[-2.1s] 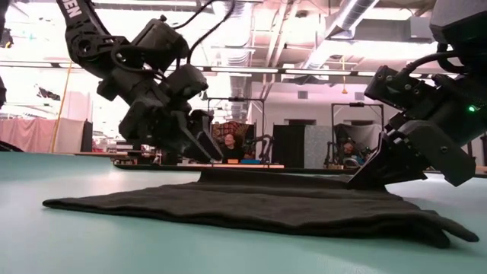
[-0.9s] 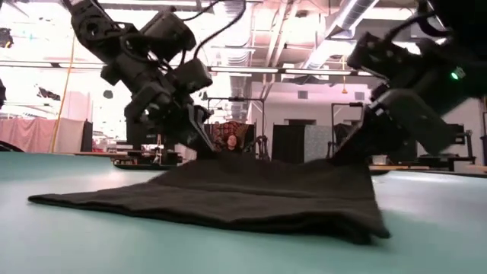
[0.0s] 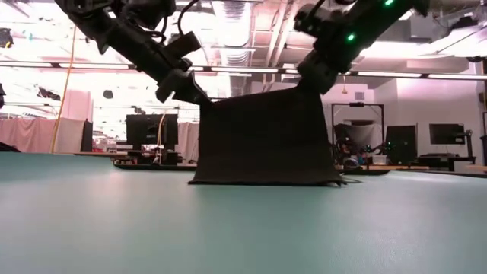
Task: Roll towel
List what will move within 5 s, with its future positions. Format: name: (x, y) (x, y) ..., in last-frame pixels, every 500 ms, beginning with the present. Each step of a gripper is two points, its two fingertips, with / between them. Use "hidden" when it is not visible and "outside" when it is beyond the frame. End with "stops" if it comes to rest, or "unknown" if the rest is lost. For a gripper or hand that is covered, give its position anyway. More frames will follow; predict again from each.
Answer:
dark towel: (263, 142) (254, 132) (248, 142) (244, 151) (247, 160) (255, 171) (259, 174) (262, 170) (262, 178) (267, 180) (271, 180)
left gripper: (207, 105)/(211, 104) (208, 91)/(212, 89) (198, 111)/(203, 109) (189, 129)/(193, 127) (181, 141)/(186, 140) (180, 161)/(184, 159) (186, 155)/(191, 153) (194, 155)/(199, 154) (191, 172)/(195, 171) (190, 177)/(194, 175) (197, 176)/(201, 174)
right gripper: (301, 90)/(298, 88) (290, 84)/(286, 81) (289, 104)/(284, 101) (290, 122)/(285, 120) (302, 140)/(297, 138) (311, 166)/(307, 163) (313, 162)/(308, 160) (319, 160)/(314, 158) (318, 170)/(313, 168) (324, 178)/(320, 175) (329, 181)/(325, 178)

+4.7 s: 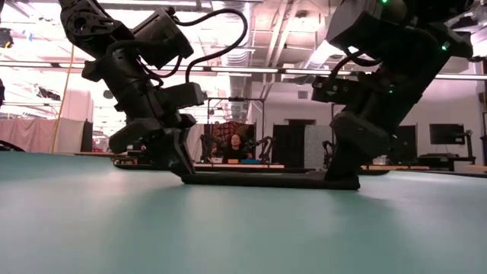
left gripper: (189, 177)/(194, 176) (201, 175)/(206, 173) (213, 172)/(218, 170) (217, 177)/(221, 176) stops
right gripper: (328, 180)/(323, 178) (330, 181)/(325, 178) (332, 181)/(328, 179) (333, 179)/(329, 177) (329, 147)/(324, 142) (331, 161)/(327, 156) (337, 182)/(332, 178) (335, 159)/(329, 150) (339, 169)/(331, 159) (343, 183)/(335, 172) (345, 186)/(338, 176)

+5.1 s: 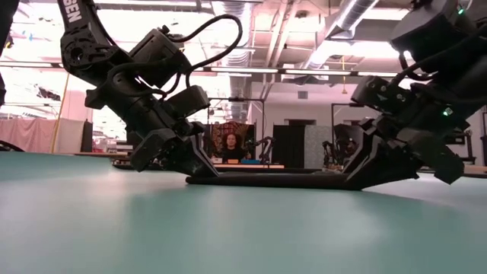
dark towel: (274, 180) (271, 179) (270, 178) (263, 176) (252, 173) (245, 172) stops
left gripper: (215, 177)/(219, 176) (212, 177)/(216, 176) (203, 177)/(208, 176) (196, 174)/(200, 173) (182, 158)/(186, 156) (171, 140)/(176, 138) (172, 137)/(177, 135) (180, 156)/(185, 154) (187, 171)/(191, 169) (183, 175)/(188, 173) (180, 180)/(185, 177)
right gripper: (345, 187)/(339, 177) (344, 184)/(339, 177) (342, 179)/(338, 174) (334, 171)/(329, 168) (325, 175)/(321, 172) (320, 180)/(316, 176) (319, 180)/(315, 176) (319, 180)/(315, 176) (318, 180)/(314, 176) stops

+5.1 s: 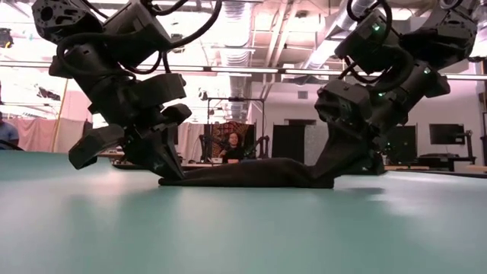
dark towel: (247, 174) (250, 173) (250, 173) (246, 176) (243, 179) (242, 177) (240, 177) (236, 178) (236, 179) (243, 175) (256, 173)
left gripper: (180, 180)/(184, 178) (180, 180)/(184, 178) (178, 180)/(183, 178) (178, 180)/(182, 178) (173, 180)/(178, 179) (171, 181)/(176, 179) (170, 181)/(174, 180) (169, 181)/(173, 180) (168, 181)/(172, 180) (168, 182)/(173, 180) (155, 166)/(160, 164)
right gripper: (314, 179)/(310, 175) (313, 153)/(307, 145) (312, 157)/(308, 152) (308, 171)/(304, 167) (306, 177)/(300, 173) (308, 162)/(297, 155) (304, 166)/(291, 156) (297, 184)/(288, 176) (299, 183)/(293, 177) (304, 172)/(300, 169) (314, 174)/(311, 170)

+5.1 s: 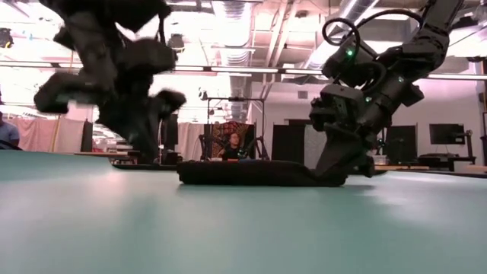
left gripper: (151, 161)/(156, 158) (177, 167)/(182, 165) (197, 162)/(202, 159) (200, 162)/(204, 159) (199, 163)/(204, 161) (204, 163)/(208, 161) (206, 163)/(211, 161) (209, 164)/(213, 161) (211, 166)/(215, 164) (212, 170)/(216, 168) (213, 174)/(217, 172)
right gripper: (317, 177)/(313, 174) (313, 161)/(309, 158) (309, 153)/(306, 150) (307, 151)/(303, 148) (307, 154)/(303, 151) (308, 157)/(304, 154) (310, 161)/(306, 158) (310, 163)/(307, 160) (311, 155)/(307, 152) (311, 141)/(308, 138) (312, 128)/(308, 124)

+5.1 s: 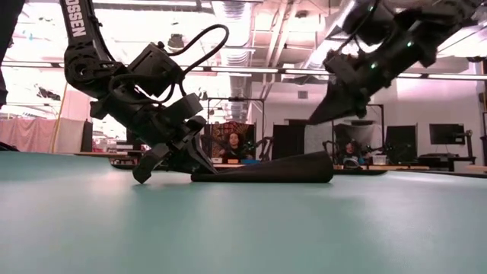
dark towel: (266, 170) (264, 173) (263, 176) (265, 178) (262, 183) (246, 180) (246, 180) (242, 182) (243, 180) (247, 180) (259, 177)
left gripper: (213, 174)/(218, 173) (213, 174)/(218, 173) (213, 174)/(218, 173) (207, 176)/(212, 175) (191, 179)/(196, 177) (174, 180)/(178, 177) (174, 180)/(178, 177) (173, 180)/(177, 177) (171, 179)/(176, 177) (180, 150)/(185, 147) (189, 175)/(193, 173)
right gripper: (312, 125)/(308, 122) (311, 150)/(307, 147) (310, 175)/(306, 173) (320, 177)/(316, 174) (330, 179)/(326, 176) (310, 154)/(305, 148) (323, 153)/(307, 142) (322, 190)/(307, 176) (322, 183)/(317, 177) (322, 180)/(317, 174) (327, 171)/(323, 167)

